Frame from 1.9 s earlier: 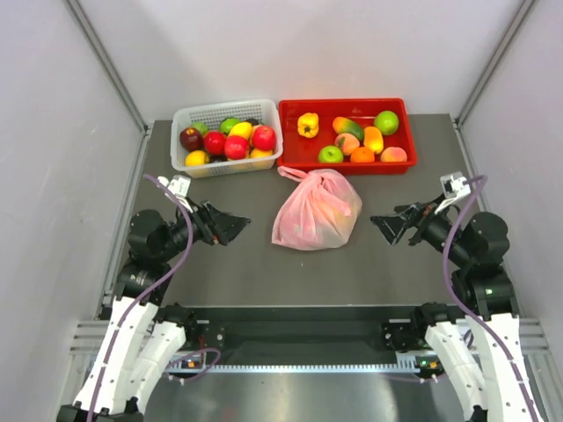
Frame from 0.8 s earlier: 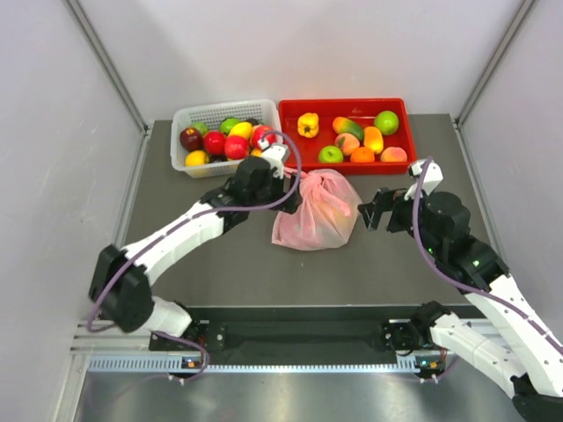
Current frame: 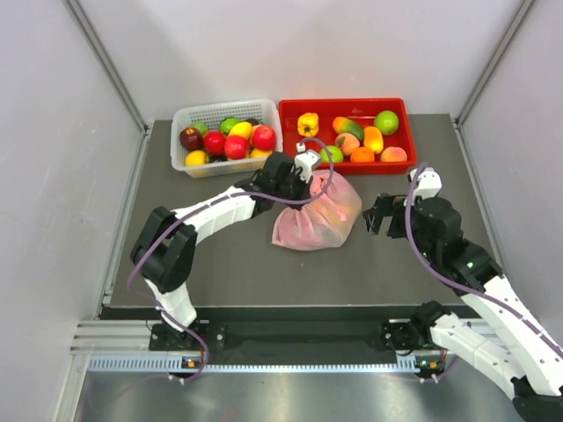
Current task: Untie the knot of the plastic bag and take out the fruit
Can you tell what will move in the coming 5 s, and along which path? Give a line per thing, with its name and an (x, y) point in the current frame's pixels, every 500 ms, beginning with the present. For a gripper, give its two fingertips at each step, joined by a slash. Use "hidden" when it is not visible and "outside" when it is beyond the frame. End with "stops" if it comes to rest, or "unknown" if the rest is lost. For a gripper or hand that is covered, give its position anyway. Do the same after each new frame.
pink plastic bag: (318, 211) (302, 218) (301, 221) (300, 220) (299, 218) (297, 216) (297, 213) (310, 184) (310, 190) (305, 206) (304, 209)
red apple: hidden hidden hidden hidden hidden hidden hidden hidden (315, 192) (319, 204) (320, 209)
large banana bunch: (329, 214) (321, 228) (319, 230) (317, 230) (312, 231) (301, 232) (295, 231) (303, 205) (302, 202) (306, 214) (308, 218)
robot's left gripper: (310, 200)/(310, 200) (304, 207)/(304, 207) (301, 211)/(301, 211) (299, 211)/(299, 211) (281, 204)/(281, 204) (264, 204)/(264, 204) (260, 204)/(260, 204) (272, 171)/(272, 171) (268, 183)/(268, 183) (254, 224)/(262, 229) (284, 194)/(298, 202)
robot's right gripper: (364, 212)/(397, 209) (345, 197)/(376, 193) (324, 194)/(352, 188) (323, 195)/(353, 194) (350, 191)/(378, 202) (378, 208)/(399, 218) (383, 204)/(383, 204) (396, 162)/(396, 162) (393, 165)/(393, 165) (398, 215)/(398, 215) (392, 224)/(392, 224)

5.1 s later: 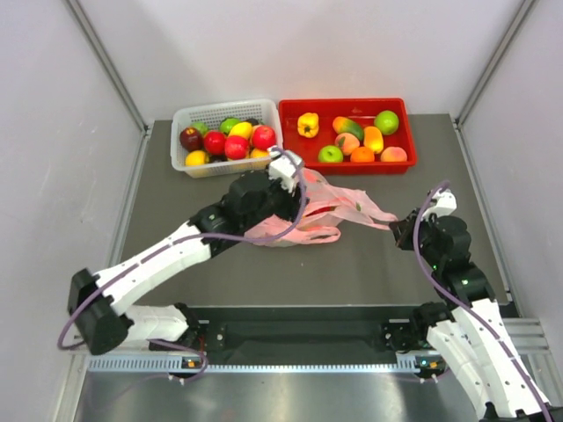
pink plastic bag: (304, 209) (307, 211) (307, 211) (297, 209) (288, 206) (298, 231) (301, 245) (314, 242) (318, 240) (305, 242) (297, 244)
red apple: (320, 209) (320, 209) (320, 209) (314, 205) (290, 215) (302, 226) hidden (319, 236) hidden (310, 234) hidden
large banana bunch: (308, 218) (308, 218) (308, 218) (306, 220) (289, 232) (302, 240) (305, 246) (315, 244) hidden (310, 247) (308, 245)
small banana bunch: hidden hidden hidden (298, 196) (278, 202) hidden hidden hidden hidden hidden hidden
dark green avocado: hidden hidden hidden (306, 183) (285, 196) hidden hidden hidden hidden hidden hidden
robot's left gripper: (291, 189)/(307, 199) (299, 189)/(319, 214) (285, 178)/(305, 200) (285, 166)/(285, 166) (269, 155)/(269, 155) (301, 205)/(301, 205) (314, 251)/(314, 251) (335, 222)/(335, 222) (356, 212)/(356, 212) (326, 214)/(326, 214) (304, 234)/(304, 234)
robot's right gripper: (392, 223)/(392, 223) (394, 207)/(396, 207) (396, 207)/(396, 207) (392, 217)/(392, 217) (385, 216)/(385, 216) (378, 213)/(382, 213) (374, 220)/(387, 213) (359, 244)/(369, 232) (347, 244)/(351, 241) (319, 240)/(320, 240) (305, 238)/(331, 236)

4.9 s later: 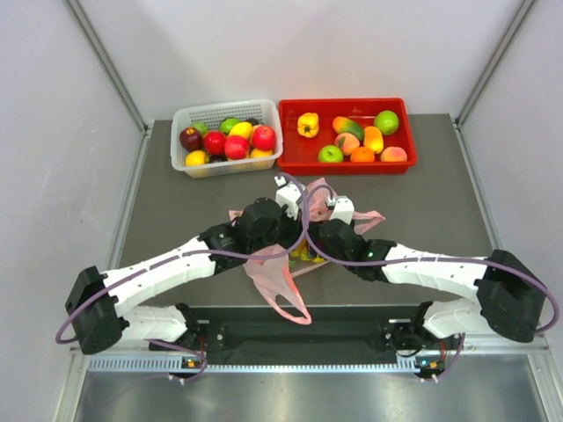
pink plastic bag: (297, 244) (294, 245) (290, 245) (289, 242) (299, 236) (308, 232) (311, 230) (311, 231) (308, 230) (302, 226) (298, 223)
red apple: hidden hidden hidden (319, 239) (338, 213) (359, 200) (346, 236) (334, 266) (336, 281) (338, 295) (338, 306)
large banana bunch: (308, 245) (307, 246) (306, 245) (305, 236) (310, 223) (320, 218) (328, 221) (328, 226) stops
robot's left gripper: (306, 230)/(306, 230) (299, 235)/(299, 235) (293, 232)/(293, 232) (289, 223)/(289, 223) (292, 216)/(292, 216) (301, 216)/(301, 216) (309, 210)/(309, 210) (313, 206)/(313, 206) (308, 195)/(308, 195) (297, 181)/(297, 181) (290, 177)/(290, 177)
robot's right gripper: (307, 243)/(329, 240) (304, 231)/(332, 229) (308, 229)/(327, 226) (313, 256)/(323, 241) (325, 214)/(337, 205) (358, 193)/(373, 193) (340, 235)/(349, 229) (328, 269)/(335, 260) (326, 284)/(336, 276) (330, 292)/(342, 284) (328, 318)/(334, 303)

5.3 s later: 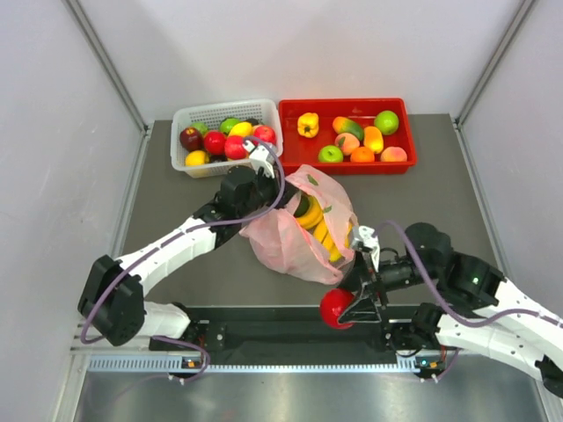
pink plastic bag: (299, 225) (308, 235) (313, 240) (312, 240) (312, 240) (315, 243) (316, 246) stops
red apple: (339, 309) (354, 222) (376, 139) (370, 131) (366, 134) (368, 138) stops
large banana bunch: (325, 229) (327, 233) (326, 238) (325, 238) (325, 238) (327, 239) (329, 239) (331, 239) stops
yellow-orange mango: (373, 139) (373, 139) (373, 139) (375, 139) (380, 138) (385, 137) stops
robot's left gripper: (297, 188)/(297, 188) (312, 215)/(312, 215) (306, 221)/(306, 221) (308, 225)/(308, 225) (309, 223)/(309, 223) (311, 230)/(311, 230) (314, 245)/(314, 245) (317, 240)/(317, 240) (322, 238)/(322, 238) (325, 239)/(325, 239) (326, 244)/(326, 244)
robot's right gripper: (336, 315)/(333, 294) (344, 215)/(363, 202) (370, 133)/(391, 136) (355, 127)/(373, 130) (353, 114)/(381, 117) (361, 157)/(394, 153) (334, 268)/(353, 256) (320, 285)/(340, 283) (332, 261)/(348, 273) (332, 254)/(344, 270) (331, 249)/(340, 265)

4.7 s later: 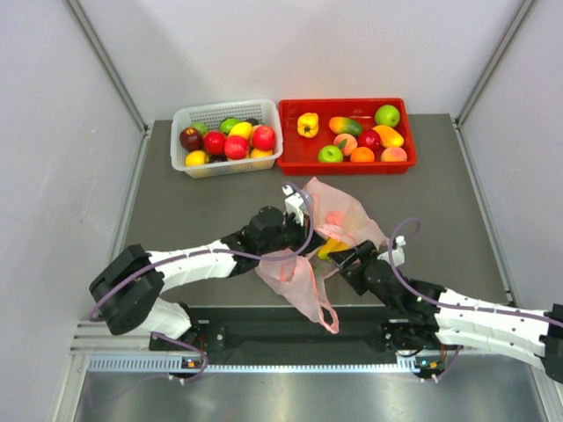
pink plastic bag: (318, 249) (318, 250) (319, 249) (319, 245) (316, 238) (315, 237) (316, 241) stops
red apple: (369, 141) (369, 141) (369, 141) (369, 141) (369, 141) (369, 141) hidden hidden (369, 141) (361, 139) (354, 140)
large banana bunch: (334, 238) (335, 239) (338, 237) (340, 243) (339, 257) (339, 254) (356, 203) (379, 136) (383, 117) (374, 127) (372, 129)
peach with leaf: (345, 144) (345, 144) (345, 144) (345, 144) (345, 144) (345, 144) (345, 144) (345, 144) (345, 144) (337, 142) (321, 140)
robot's left gripper: (325, 240)/(325, 240) (326, 246)/(326, 246) (326, 246)/(326, 246) (317, 237)/(317, 237) (309, 217)/(309, 217) (303, 216)/(303, 216) (303, 229)/(303, 229) (304, 233)/(304, 233) stops
robot's right gripper: (330, 254)/(341, 270) (332, 247)/(340, 262) (332, 253)/(335, 258) (353, 250)/(358, 254) (356, 272)/(363, 272) (356, 269)/(362, 266) (375, 223)/(383, 222) (387, 164)/(395, 166) (390, 128)/(397, 129) (380, 125)/(409, 128) (365, 161)/(399, 160)

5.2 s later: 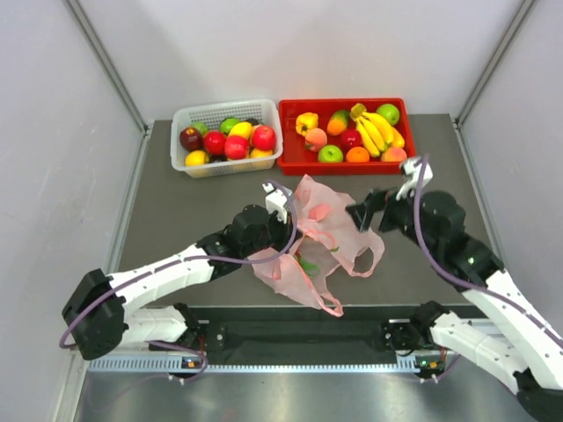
pink plastic bag: (314, 244) (313, 244) (313, 244) (312, 241) (302, 243) (299, 242) (302, 241) (303, 242) (299, 244) (298, 242) (293, 242)
small banana bunch: hidden (308, 227) hidden hidden (300, 220) (300, 222) (309, 228) (311, 229) (308, 232) (319, 243) (327, 258)
robot's left gripper: (301, 234)/(301, 234) (304, 229)/(304, 229) (305, 230)/(305, 230) (301, 225)/(301, 225) (297, 238)/(297, 238) (294, 241)/(294, 241) (291, 240)/(291, 240) (291, 242)/(291, 242) (291, 245)/(291, 245) (288, 240)/(288, 240) (286, 224)/(286, 224)
robot's right gripper: (347, 207)/(376, 200) (318, 273)/(323, 270) (302, 248)/(325, 248) (305, 221)/(330, 227) (292, 202)/(316, 211) (296, 207)/(307, 210) (322, 212)/(326, 212) (320, 215)/(337, 216) (314, 219)/(323, 219) (319, 226)/(328, 223) (322, 249)/(329, 244)

